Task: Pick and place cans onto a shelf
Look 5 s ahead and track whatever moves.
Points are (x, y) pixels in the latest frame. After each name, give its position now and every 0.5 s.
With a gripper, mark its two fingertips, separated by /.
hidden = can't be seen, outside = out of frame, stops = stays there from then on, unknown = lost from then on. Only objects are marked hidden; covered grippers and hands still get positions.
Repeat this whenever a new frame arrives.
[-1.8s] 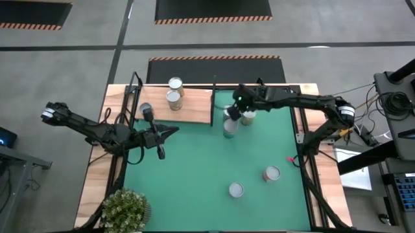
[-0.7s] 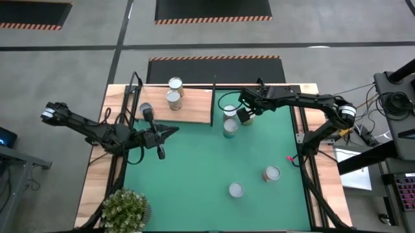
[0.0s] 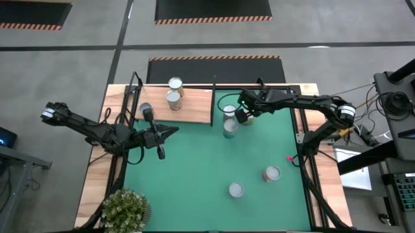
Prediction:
yellow-labelled can: (248, 117) (248, 117) (248, 115) (239, 106) (207, 109) (188, 111) stops
robot's left gripper: (179, 127)/(179, 127) (179, 127)/(179, 127) (179, 127)/(179, 127) (173, 121)/(173, 121) (168, 116)/(168, 116) (168, 116)/(168, 116) (168, 116)/(168, 116) (168, 116)/(168, 116) (168, 117)/(168, 117) (175, 122)/(175, 122) (181, 120)/(181, 120)
robot's right gripper: (238, 114)/(250, 109) (239, 114)/(249, 109) (240, 111)/(251, 106) (236, 106)/(245, 99) (206, 113)/(214, 102) (185, 113)/(191, 101) (183, 116)/(187, 104) (181, 115)/(187, 102) (183, 115)/(189, 101) (198, 126)/(201, 109) (211, 141)/(212, 124)

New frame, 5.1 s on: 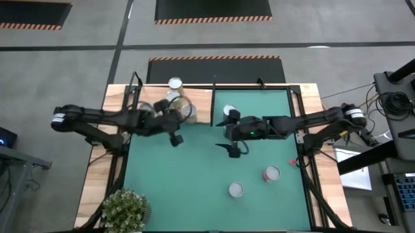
yellow-labelled can: (189, 113) (189, 113) (189, 113) (186, 113) (180, 113) (176, 112) stops
robot's left gripper: (183, 119)/(183, 119) (191, 109)/(191, 109) (190, 110)/(190, 110) (185, 111)/(185, 111) (176, 110)/(176, 110) (174, 110)/(174, 110) (175, 107)/(175, 107) (181, 105)/(181, 105) (178, 106)/(178, 106) (176, 109)/(176, 109) (175, 109)/(175, 109)
robot's right gripper: (214, 143)/(215, 126) (226, 142)/(226, 125) stops

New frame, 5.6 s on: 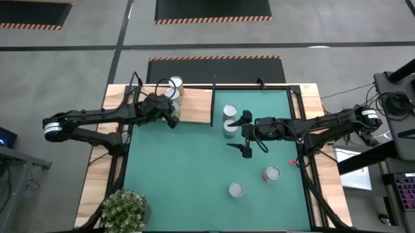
teal-labelled can: (230, 128) (230, 128) (230, 128) (230, 128) (230, 128) (230, 128) (221, 129) (207, 131) (196, 122) (187, 114) (187, 113)
robot's left gripper: (174, 107)/(174, 107) (173, 105)/(173, 105) (182, 112)/(182, 112) (186, 115)/(186, 115) (186, 115)/(186, 115) (186, 115)/(186, 115) (182, 114)/(182, 114) (175, 111)/(175, 111) (170, 110)/(170, 110) stops
robot's right gripper: (226, 143)/(226, 126) (226, 143)/(226, 126) (226, 137)/(229, 121) (228, 138)/(234, 125) (223, 135)/(231, 123) (223, 134)/(229, 125) (223, 138)/(228, 128) (205, 137)/(209, 124) (186, 127)/(190, 115) (185, 117)/(190, 106) (184, 113)/(190, 103)

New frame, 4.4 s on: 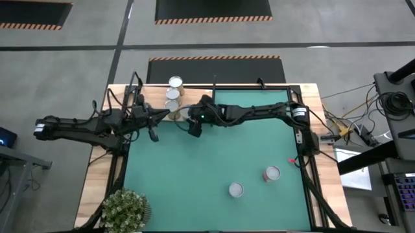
teal-labelled can: (187, 115) (187, 113) (187, 113) (189, 113) (193, 112) (193, 112) (194, 112) (195, 113) (195, 113) (195, 112) (193, 109)
robot's right gripper: (185, 118)/(190, 108) (184, 114)/(190, 103) (184, 114)/(190, 103) (184, 114)/(191, 102) (188, 111)/(194, 99) (186, 110)/(192, 99) (187, 110)/(194, 99) (187, 107)/(193, 93) (190, 105)/(190, 102) (189, 108)/(189, 108) (187, 97)/(187, 97)

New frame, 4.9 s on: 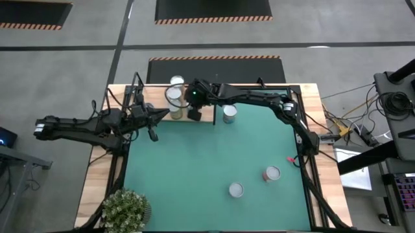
robot's right gripper: (188, 100)/(188, 100) (195, 90)/(195, 90) (198, 100)/(198, 100) (194, 108)/(194, 108) (194, 108)/(194, 108) (193, 108)/(193, 108) (196, 106)/(196, 106) (205, 111)/(205, 111) (220, 110)/(220, 110) (227, 110)/(229, 108) (225, 115)/(232, 104)

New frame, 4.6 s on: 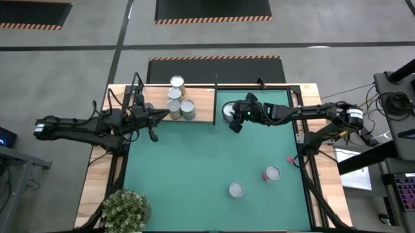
blue-grey labelled can: (230, 114) (230, 114) (230, 114) (230, 114) (229, 114) (229, 111) (229, 103) (222, 101) (215, 100) (212, 100) (212, 99)
robot's right gripper: (227, 110)/(229, 107) (226, 117)/(232, 105) (227, 116)/(235, 105) (227, 116)/(235, 105) (222, 117)/(230, 106) (223, 114)/(229, 105) (224, 103)/(230, 94) (214, 102)/(219, 92) (206, 101)/(211, 91) stops

